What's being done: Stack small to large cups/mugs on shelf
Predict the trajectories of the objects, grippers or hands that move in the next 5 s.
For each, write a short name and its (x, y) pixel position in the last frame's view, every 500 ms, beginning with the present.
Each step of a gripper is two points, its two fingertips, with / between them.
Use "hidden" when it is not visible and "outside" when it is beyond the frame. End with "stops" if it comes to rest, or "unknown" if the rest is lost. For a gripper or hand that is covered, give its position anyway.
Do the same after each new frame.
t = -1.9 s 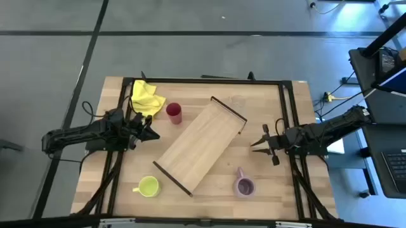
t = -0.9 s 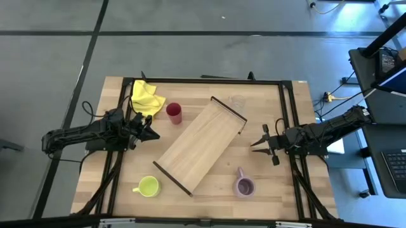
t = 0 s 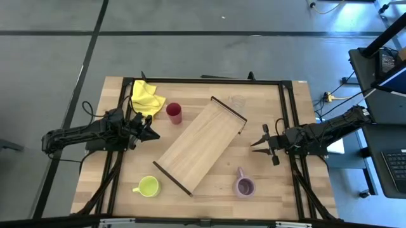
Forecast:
robot's right gripper: (252, 151)/(251, 146) (250, 143)/(250, 139) (251, 144)/(251, 140) (274, 143)/(273, 137) (317, 111)/(314, 105) (321, 108)/(318, 102) (306, 113)/(301, 108) (275, 100)/(276, 95) (296, 82)/(297, 78) (301, 74)/(302, 70) (332, 48)/(335, 45)

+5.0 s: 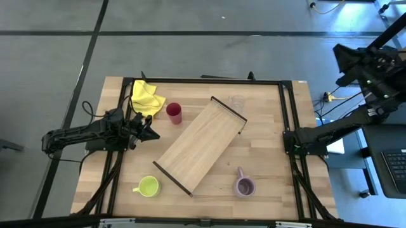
robot's right gripper: (332, 48)/(335, 45) (347, 39)/(350, 36) (344, 39)/(347, 36) (330, 48)/(333, 44) (315, 47)/(319, 42) (308, 48)/(312, 43) (302, 69)/(306, 66) (285, 87)/(288, 85) (277, 101)/(280, 99) (253, 93)/(256, 90) (253, 92)/(256, 89)

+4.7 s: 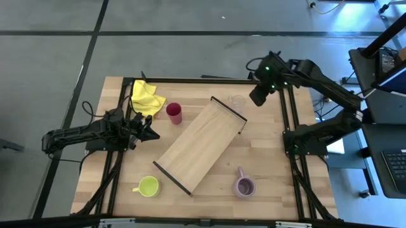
clear plastic cup: (236, 104) (236, 104) (236, 104) (236, 104) (236, 103) (236, 102) (235, 100) (230, 96) (226, 93) (223, 96) (221, 104)
robot's right gripper: (253, 93)/(256, 90) (252, 90)/(255, 88) (246, 100)/(248, 98) (241, 98)/(245, 96) (242, 99)/(245, 96) (242, 99)/(243, 98) (244, 90)/(244, 90) (243, 64)/(243, 64) (230, 87)/(231, 87) (226, 94)/(226, 94) (228, 108)/(228, 108)

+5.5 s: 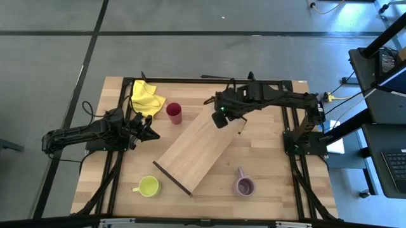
robot's left gripper: (160, 138)/(159, 138) (160, 138)/(159, 138) (160, 138)/(159, 138) (160, 138)/(159, 138) (160, 138)/(159, 138) (160, 138)/(159, 138) (160, 138)/(159, 138) (160, 138)/(159, 138) (160, 138)/(159, 138) (160, 138)/(159, 138) (163, 120)/(163, 120)
robot's right gripper: (227, 115)/(228, 115) (228, 109)/(228, 109) (226, 108)/(226, 108) (226, 110)/(226, 109) (225, 110)/(226, 109) (225, 112)/(226, 111) (225, 106)/(226, 105) (211, 98)/(215, 94) (185, 111)/(187, 108) (188, 78)/(191, 73) (211, 66)/(216, 61)

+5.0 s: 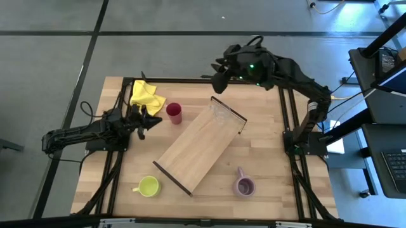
robot's left gripper: (163, 120)/(163, 120) (157, 105)/(157, 106) (133, 94)/(133, 94) (156, 103)/(156, 103) (151, 101)/(151, 101) (141, 130)/(141, 130) (127, 126)/(126, 127) (128, 123)/(127, 124) (64, 95)/(61, 99) (89, 96)/(87, 100) (127, 136)/(124, 137)
robot's right gripper: (211, 66)/(216, 61) (219, 72)/(224, 68) (222, 71)/(226, 68) (222, 72)/(226, 69) (222, 76)/(225, 72) (230, 76)/(234, 72) (231, 76)/(235, 72) (231, 75)/(235, 71) (232, 79)/(236, 75) stops

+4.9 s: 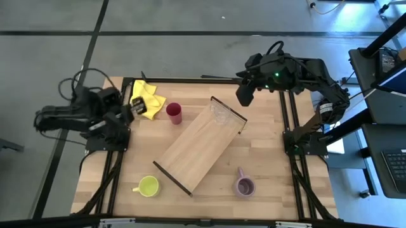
lime green mug: (148, 187) (148, 187) (148, 187) (148, 187) (148, 187) (148, 187) (150, 187) (150, 188) (153, 178) (166, 153) (185, 136)
robot's left gripper: (129, 126)/(126, 128) (133, 172)/(130, 173) (140, 160)/(140, 163) (138, 172)/(138, 175) (140, 182)/(143, 186) (137, 183)/(141, 186) (141, 184)/(145, 186) (142, 184)/(145, 186) (142, 186)/(142, 186) (156, 147)/(156, 147) (183, 124)/(183, 124)

